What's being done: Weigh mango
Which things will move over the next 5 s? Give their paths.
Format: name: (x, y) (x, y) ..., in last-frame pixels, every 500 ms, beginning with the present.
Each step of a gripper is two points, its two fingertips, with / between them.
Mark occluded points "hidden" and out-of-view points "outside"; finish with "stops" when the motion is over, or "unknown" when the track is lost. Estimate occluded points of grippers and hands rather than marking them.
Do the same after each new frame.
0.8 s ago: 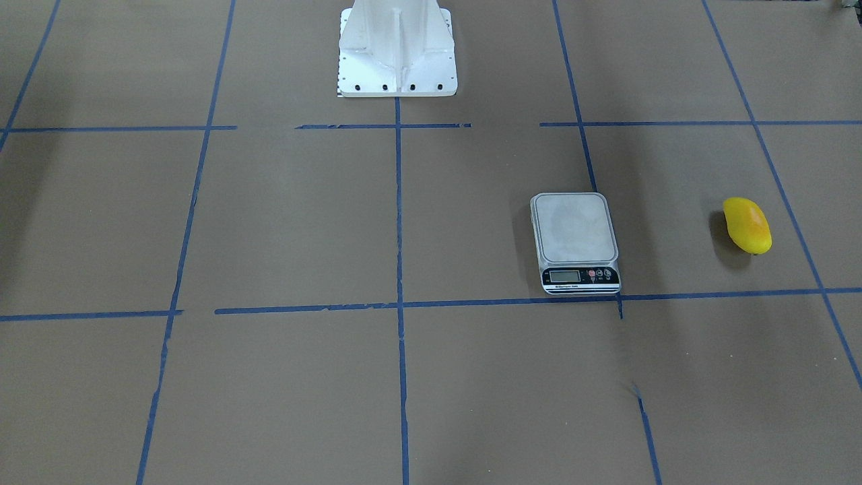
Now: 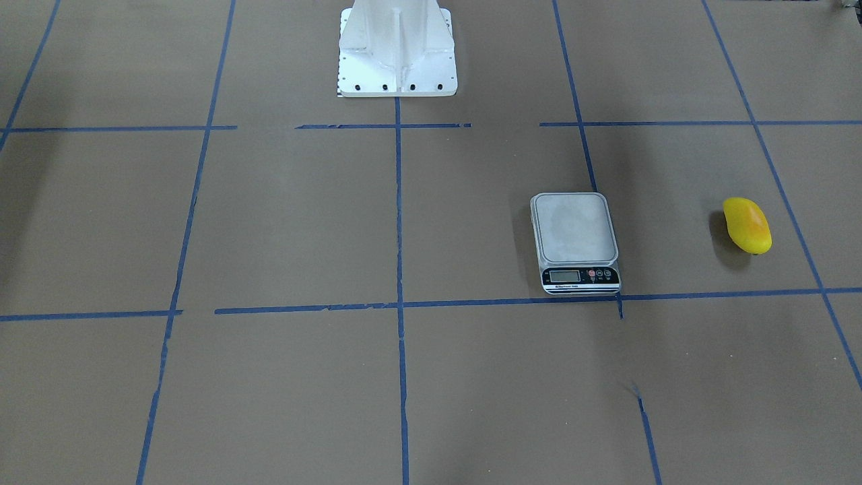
yellow mango: (748, 225) (748, 225) (748, 225) (748, 225) (748, 225) (743, 218) (728, 213) (648, 223) (602, 226) (587, 225) (586, 223)
robot's left gripper: outside (838, 209)/(791, 208) (792, 221)/(748, 221) (774, 217)/(731, 218) (767, 216)/(726, 217) (756, 214)/(728, 213) (739, 199)/(708, 198) (658, 210)/(628, 212) (608, 215)/(580, 216) (606, 215)/(567, 215) (662, 215)/(614, 216)

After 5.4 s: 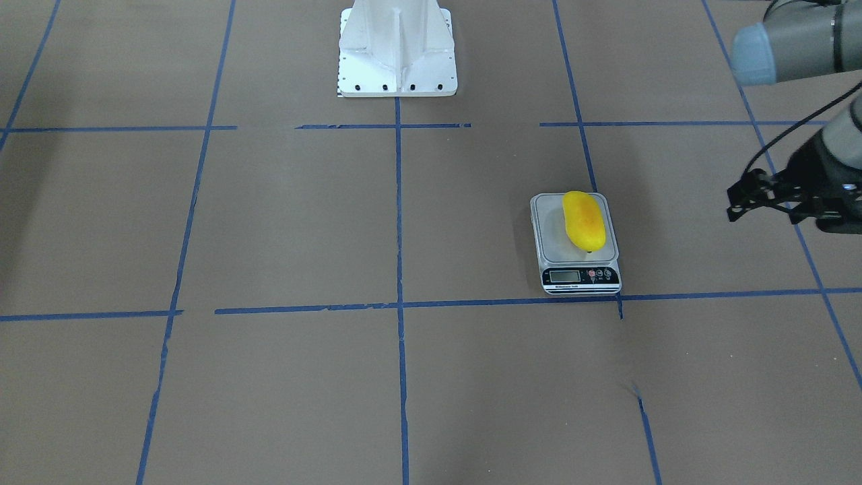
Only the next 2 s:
robot's left gripper: (791, 217)/(733, 215) outside outside stops

